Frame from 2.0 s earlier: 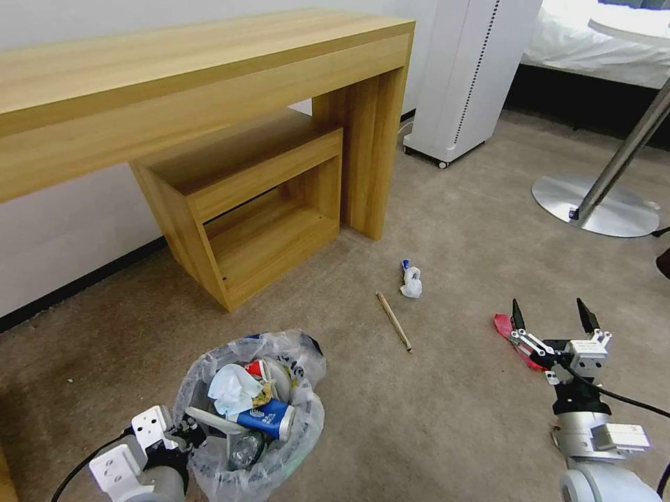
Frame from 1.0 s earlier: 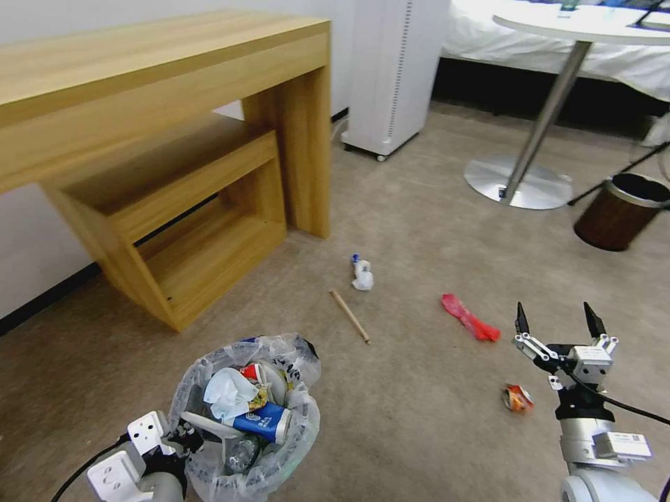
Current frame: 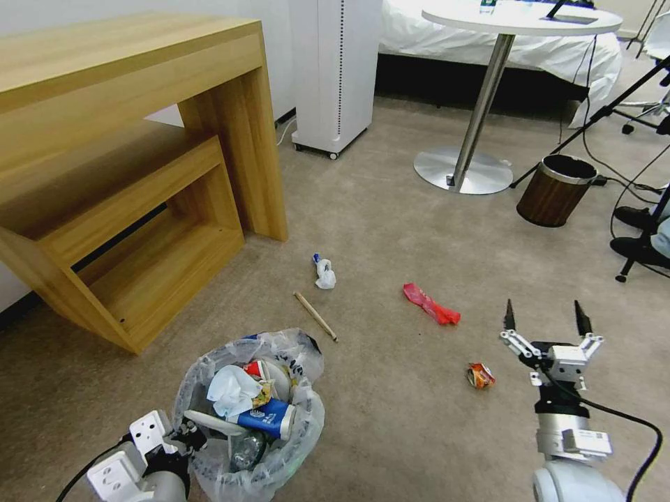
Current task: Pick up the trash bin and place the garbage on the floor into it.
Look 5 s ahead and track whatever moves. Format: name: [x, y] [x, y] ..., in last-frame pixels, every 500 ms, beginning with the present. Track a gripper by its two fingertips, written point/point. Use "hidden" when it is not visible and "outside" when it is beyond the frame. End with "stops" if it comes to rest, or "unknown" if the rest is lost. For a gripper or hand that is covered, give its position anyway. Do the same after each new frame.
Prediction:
trash bin with plastic liner: [249, 416] [251, 418] [252, 420] [254, 422] [256, 424] [260, 427] [263, 429] [267, 431] [271, 432] [267, 430] [259, 427]
wooden stick: [316, 317] [316, 317] [316, 325] [316, 332] [324, 337] [344, 337] [355, 338] [352, 339] [354, 367] [356, 389] [357, 399]
crumpled orange wrapper: [481, 375] [481, 375] [485, 386] [489, 397] [491, 404] hidden hidden hidden [561, 460] hidden hidden
robot's left gripper: [189, 418]/[190, 417] [192, 420]/[192, 420] [192, 424]/[193, 423] [194, 423]/[194, 423] [196, 424]/[197, 424] [203, 427]/[203, 427] [204, 429]/[205, 429] [208, 432]/[208, 432] [214, 433]/[214, 432] [207, 430]/[207, 430] [203, 429]/[203, 429]
robot's right gripper: [581, 304]/[513, 302] [563, 307]/[499, 306] [549, 306]/[488, 307] [549, 306]/[487, 307] [546, 309]/[484, 312] [542, 312]/[481, 314] [544, 308]/[482, 309] [536, 311]/[476, 313] [535, 309]/[475, 312] [543, 309]/[482, 310] [591, 304]/[526, 296]

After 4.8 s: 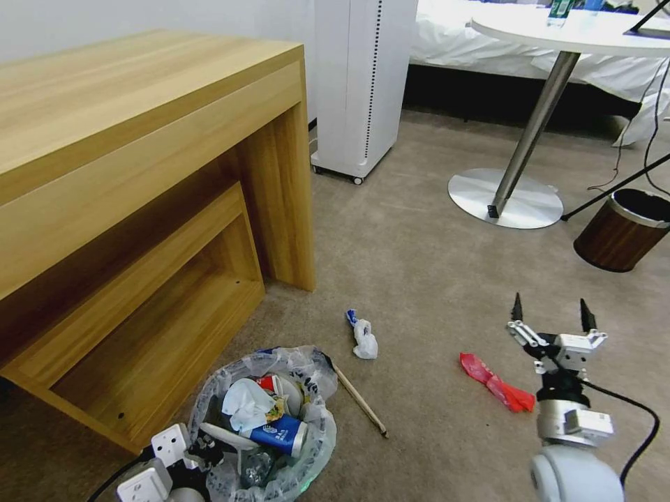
trash bin with plastic liner: [263, 429] [254, 424] [255, 427] [254, 428] [248, 426] [249, 432] [251, 436] stops
robot's left gripper: [203, 429]/[203, 429] [199, 428]/[199, 428] [195, 429]/[195, 428] [195, 431]/[195, 431] [188, 431]/[188, 430] [190, 436]/[190, 436] [190, 443]/[190, 443] [192, 444]/[192, 444] stops
robot's right gripper: [579, 302]/[515, 295] [587, 303]/[525, 295] outside/[653, 325] [609, 274]/[545, 270] [470, 264]/[430, 279] [411, 319]/[381, 333] [381, 358]/[353, 373] [361, 375]/[333, 391] [371, 381]/[343, 396] [362, 386]/[335, 401] [364, 389]/[337, 406]

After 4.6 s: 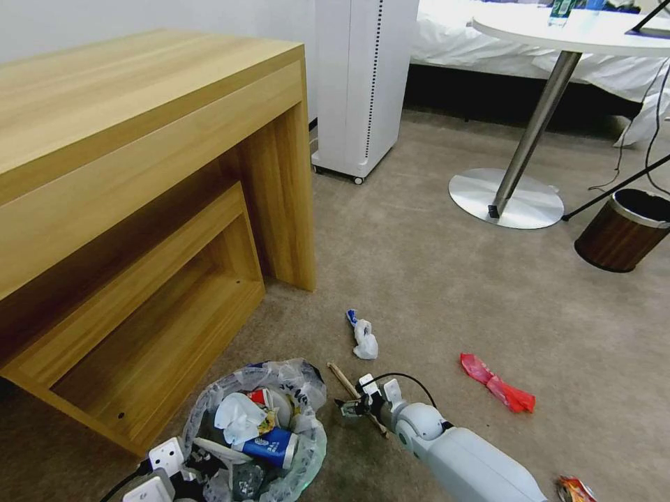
trash bin with plastic liner: [254, 439] [256, 440] [257, 441] [259, 442] [263, 445] [264, 444] [265, 439] [273, 436] [276, 438] [279, 439] [281, 442]
wooden stick: [357, 399] [361, 395] [365, 391] [369, 388] [370, 388] [371, 384] [369, 353] [335, 304] [296, 357] [257, 409] [245, 437]
robot's left gripper: [195, 446]/[195, 445] [196, 445]/[196, 445] [199, 443]/[199, 443] [198, 445]/[198, 445] [202, 447]/[202, 447] [203, 448]/[204, 448] [203, 442]/[203, 442] [215, 442]/[215, 442] [221, 443]/[221, 443] stops
robot's right gripper: [364, 386]/[336, 401] [367, 390]/[340, 407] [384, 379]/[356, 396] [373, 386]/[345, 403] [377, 383]/[358, 393] [368, 383]/[365, 385] [372, 363]/[372, 363] [334, 286]/[334, 287] [255, 340]/[254, 341] [229, 425]/[229, 426] [239, 442]/[239, 442]

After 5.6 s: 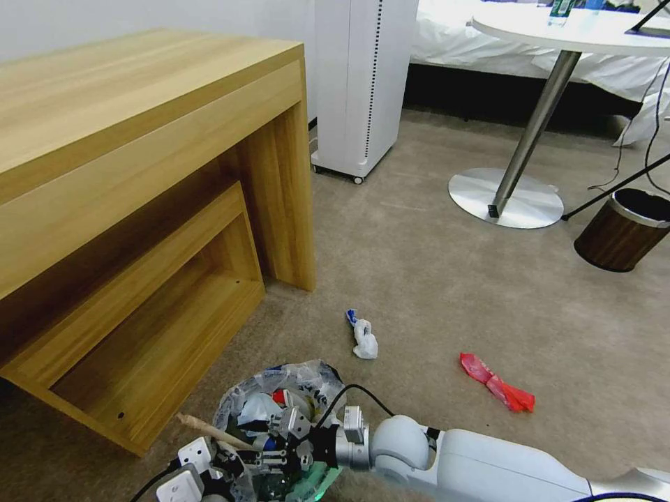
trash bin with plastic liner: [280, 439] [285, 444] [283, 444] [285, 444] [296, 445] [309, 449] [315, 442] [311, 426] [321, 414] [326, 412] [331, 402]
wooden stick: [237, 442] [253, 438] [253, 439] [254, 438] [265, 437] [275, 441] [280, 436] [276, 417] [286, 402] [290, 398] [295, 388]
robot's left gripper: [222, 449]/[222, 449] [225, 448]/[225, 448] [223, 450]/[224, 450] [223, 450]/[223, 449] [237, 440]/[237, 440] [247, 446]/[247, 445] [253, 444]/[253, 443] [249, 421]/[250, 421] [254, 400]/[254, 400] [264, 394]/[264, 394] [270, 385]/[270, 385]
robot's right gripper: [239, 428]/[229, 454] [233, 378]/[211, 433] [249, 365]/[225, 417] [304, 284]/[277, 325] [460, 227]/[416, 240] [537, 279]/[487, 286] [563, 302]/[510, 308] [527, 312]/[480, 325] [551, 355]/[501, 364] [623, 409]/[559, 406] [667, 460]/[599, 447]

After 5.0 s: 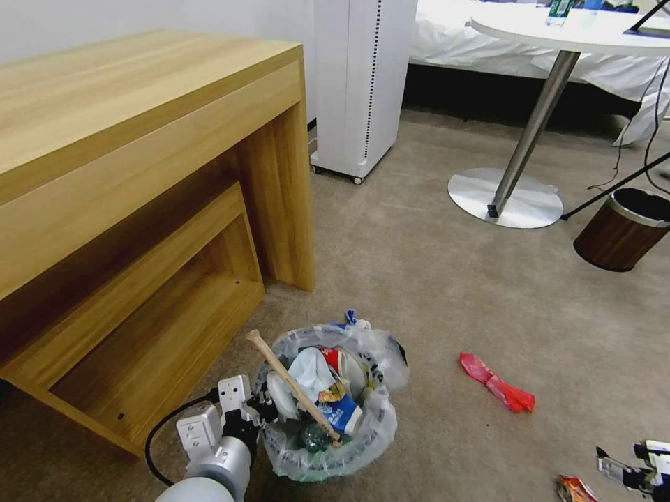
trash bin with plastic liner: [331, 402] [323, 394] [321, 394] [320, 396] [324, 406] [328, 416] [337, 422] [340, 427] [341, 429] [342, 431] [344, 434]
wooden stick: [295, 388] [289, 381] [288, 381] [288, 383] [293, 393] [298, 403] [305, 410] [307, 414] [308, 416] [310, 419] [312, 421]
crumpled orange wrapper: [576, 493] [576, 493] [576, 493] [576, 493] [576, 493] [576, 493] [576, 493] [576, 493] [577, 491] [583, 488] [590, 486]
robot's left gripper: [270, 385]/[270, 385] [264, 380]/[264, 380] [261, 379]/[261, 379] [262, 384]/[262, 383] [263, 389]/[263, 389] [270, 401]/[270, 401] [275, 406]/[275, 406] [276, 411]/[277, 411] [278, 412]/[278, 412] [281, 416]/[281, 416] [282, 417]/[283, 417]
robot's right gripper: [667, 460]/[599, 447] [663, 465]/[599, 451] [640, 455]/[581, 443] [612, 462]/[558, 451] [621, 479]/[565, 470] [603, 491]/[550, 485] outside [617, 499]/[563, 497] [612, 497]/[560, 495] [612, 489]/[565, 489] [595, 469]/[577, 470]

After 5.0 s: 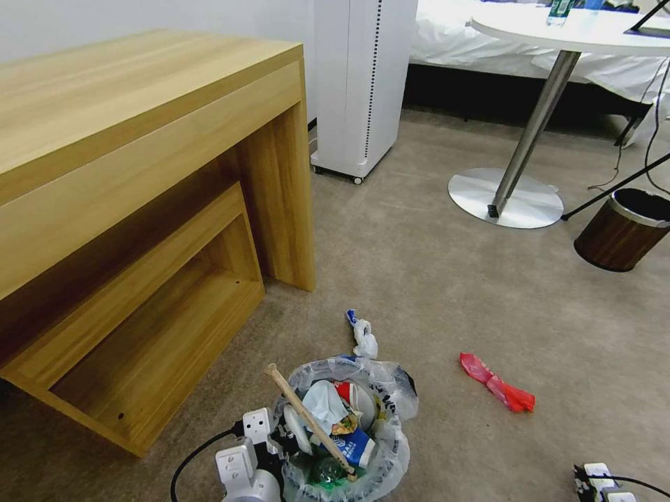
trash bin with plastic liner: [344, 434] [344, 437] [342, 441] [341, 445] [342, 447] [343, 447] [343, 447] [342, 447] [341, 447] [343, 447] [332, 406]
wooden stick: [312, 421] [311, 425] [310, 430] [310, 434] [310, 436] [311, 436] [312, 437] [312, 437] [310, 438] [312, 436] [300, 395]
crumpled orange wrapper: [590, 486] [590, 486] [590, 486] [590, 486] [590, 486] [585, 482] [581, 475] [587, 473] [581, 458] [559, 420] [519, 370]
robot's left gripper: [282, 417]/[283, 417] [283, 418]/[283, 418] [282, 425]/[282, 425] [280, 430]/[280, 430] [281, 434]/[281, 434] [282, 434]/[282, 434] [283, 434]/[283, 434] [283, 436]/[283, 436] [282, 435]/[283, 435] [284, 433]/[284, 433] [274, 397]/[274, 397]
robot's right gripper: [595, 469]/[577, 470] [577, 458]/[577, 458] [586, 472]/[560, 476] [617, 489]/[569, 499] [627, 497]/outside [619, 494]/outside [616, 486]/[570, 496] [608, 475]/[575, 483] [597, 467]/[584, 470] [568, 427]/[557, 430] [525, 368]/[518, 372]

